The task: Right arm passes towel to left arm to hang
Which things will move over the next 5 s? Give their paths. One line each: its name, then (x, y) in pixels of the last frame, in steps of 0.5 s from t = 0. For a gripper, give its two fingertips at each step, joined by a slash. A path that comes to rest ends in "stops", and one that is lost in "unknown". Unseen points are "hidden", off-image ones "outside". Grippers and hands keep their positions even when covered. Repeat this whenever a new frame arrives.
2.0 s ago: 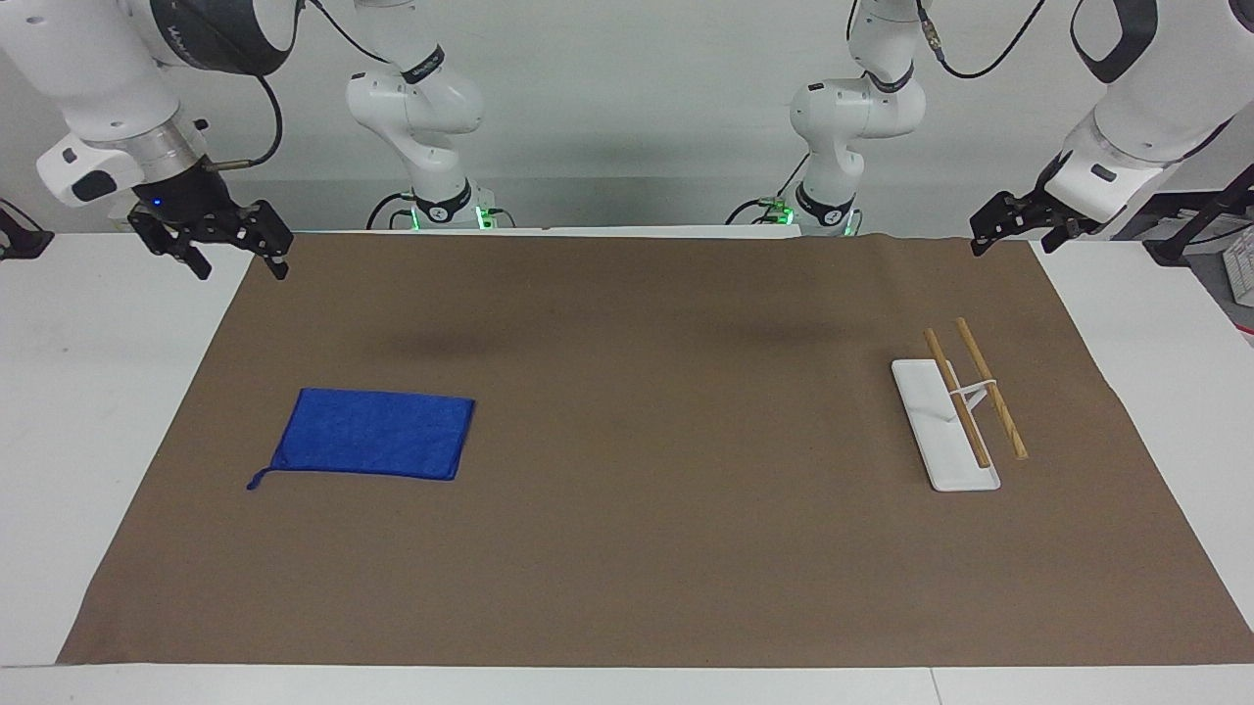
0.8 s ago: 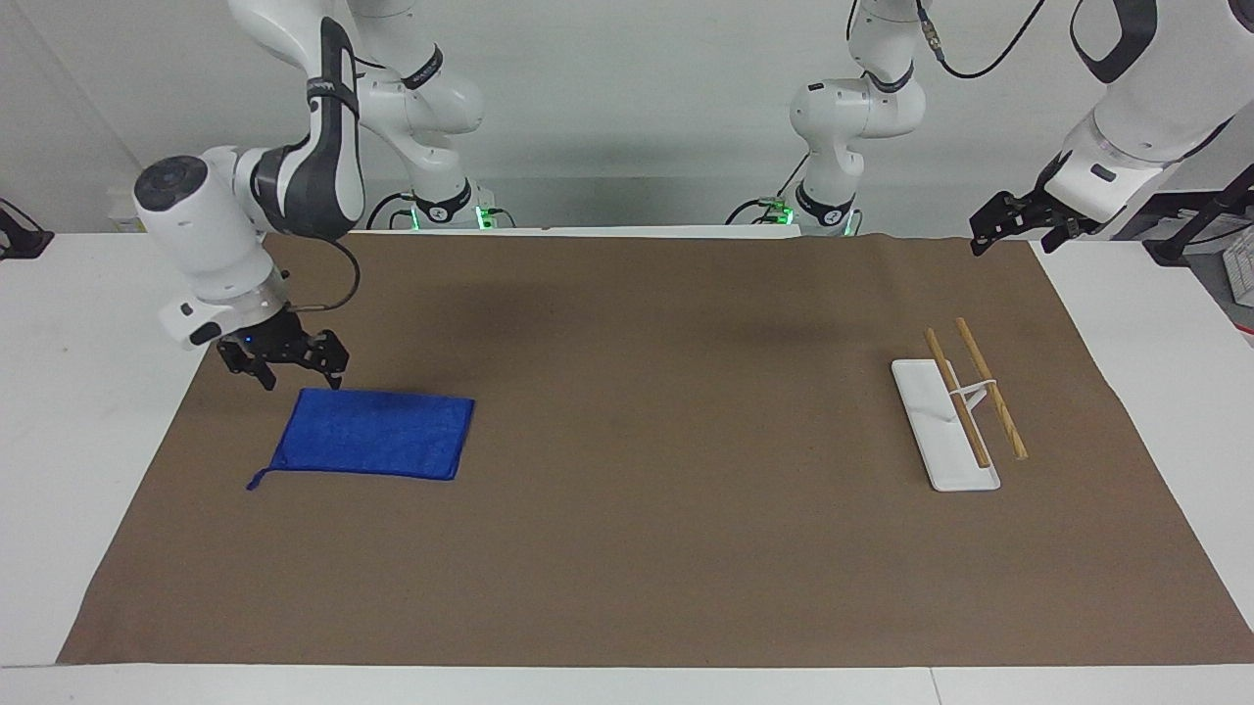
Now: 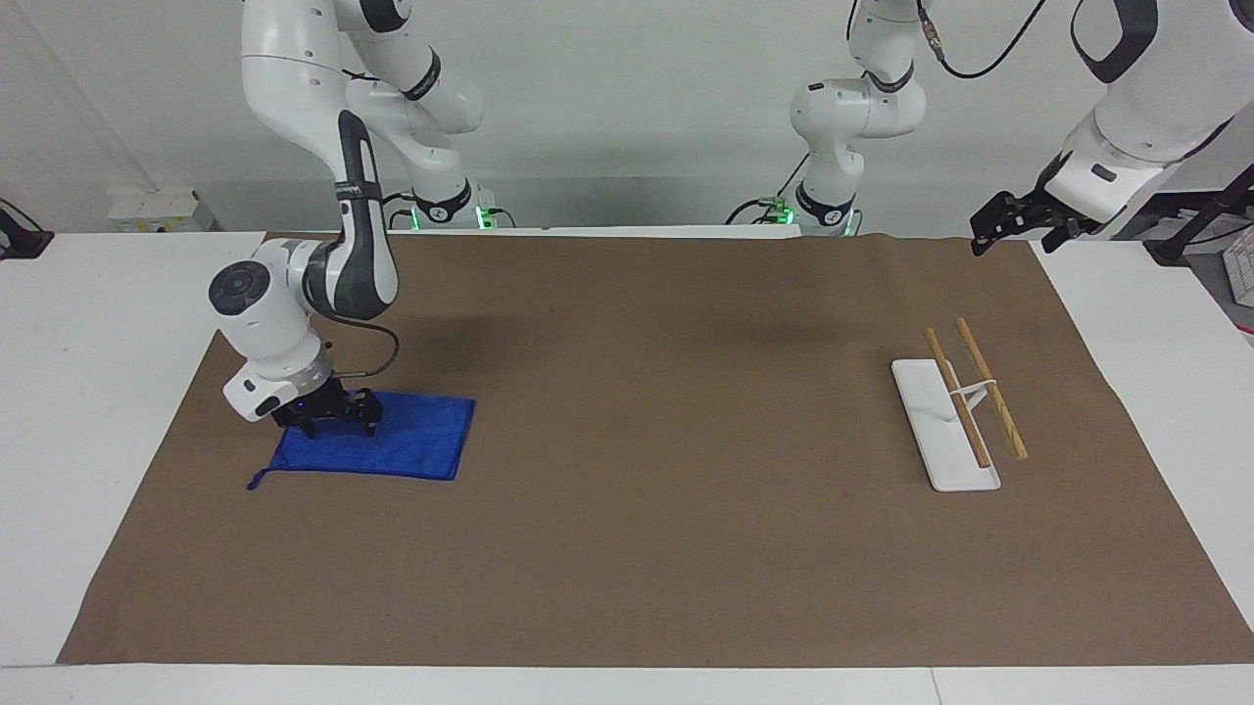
blue towel: (374, 433) (373, 433) (398, 430) (456, 410) (585, 376) (721, 342) (755, 324) (758, 323) (760, 321) (768, 317) (775, 322)
robot's left gripper: (980, 249)/(1046, 246) (980, 249)/(1046, 246) (980, 249)/(1046, 246) (980, 249)/(1046, 246) (975, 249)/(1041, 246) (949, 285)/(995, 260) (920, 340)/(903, 292) (849, 338)/(828, 291) (825, 344)/(797, 300) (821, 351)/(796, 320) (815, 347)/(813, 345)
robot's right gripper: (318, 438)/(373, 435) (334, 440)/(368, 438) (362, 439)/(370, 438) (433, 408)/(441, 409) (588, 358)/(595, 362) (709, 326)/(713, 331) (745, 311)/(749, 316) (748, 311)/(752, 315) (750, 310)/(753, 314) (755, 305)/(759, 309) (758, 303)/(762, 307)

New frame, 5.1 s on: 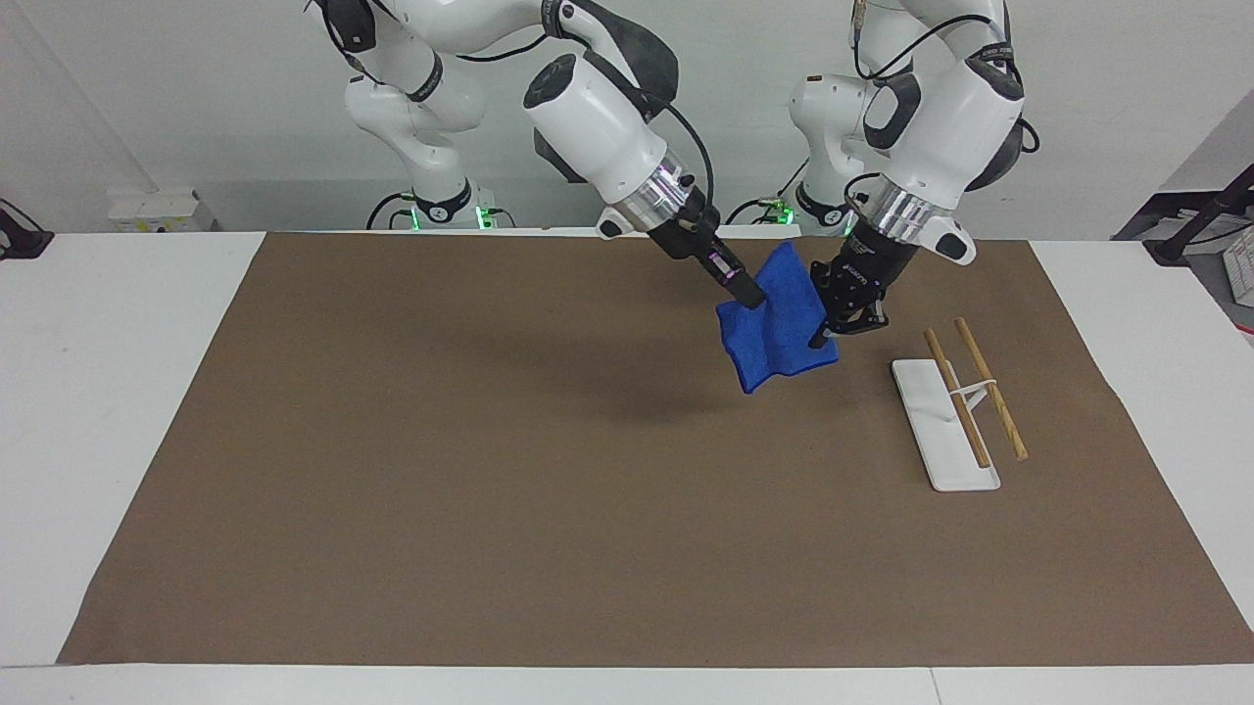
blue towel: (776, 323) (781, 327) (851, 378) (916, 398) (956, 407) (984, 406) (1001, 405) (1000, 407) (1005, 406) (1002, 410) (972, 421)
robot's left gripper: (815, 347)/(814, 345) (815, 347)/(814, 346) (847, 359)/(846, 358) (951, 381)/(950, 380) (997, 398)/(996, 397) (1038, 397)/(1038, 396) (1075, 396)/(1075, 395) (1059, 396)/(1059, 393) (1084, 387)/(1083, 386) (1084, 387)/(1083, 381) (1090, 377)/(1097, 345)
robot's right gripper: (758, 303)/(762, 307) (757, 302)/(763, 309) (713, 313)/(750, 330) (512, 355)/(573, 366) (306, 303)/(377, 309) (271, 280)/(342, 285) stops

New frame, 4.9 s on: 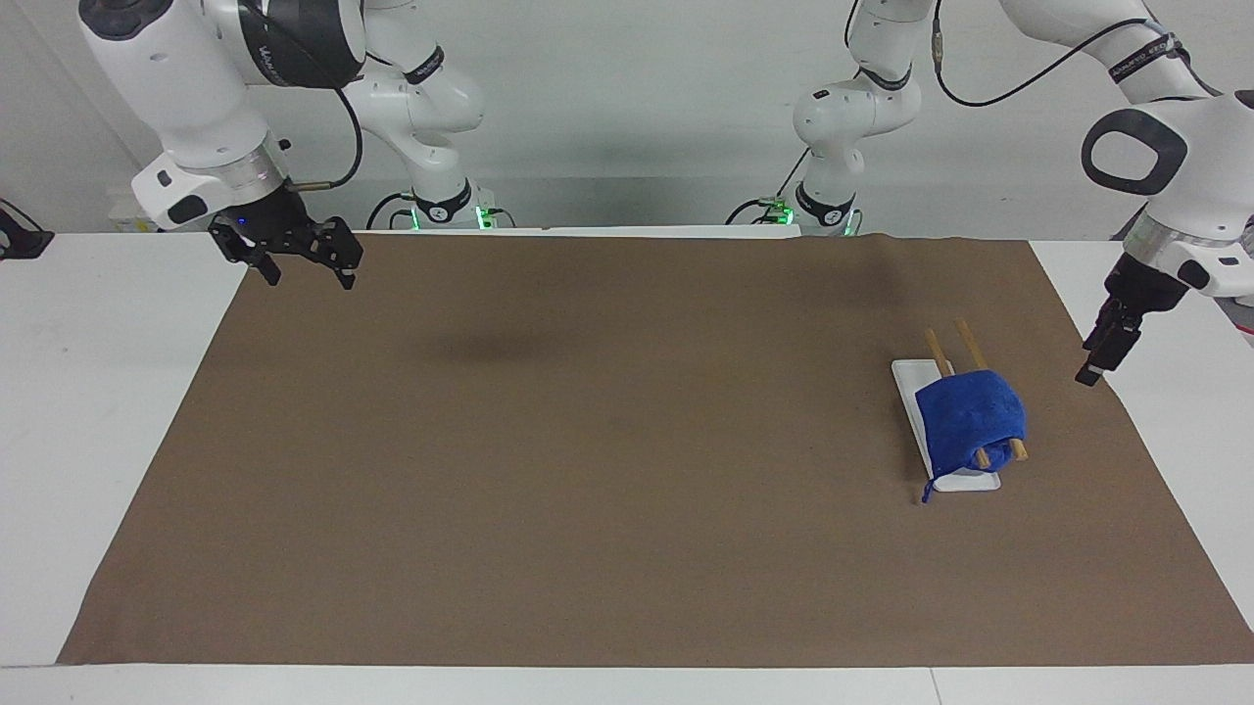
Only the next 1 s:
robot's left gripper: (1088, 380)/(1093, 352) (1063, 339)/(1085, 309) (984, 260)/(1040, 248)

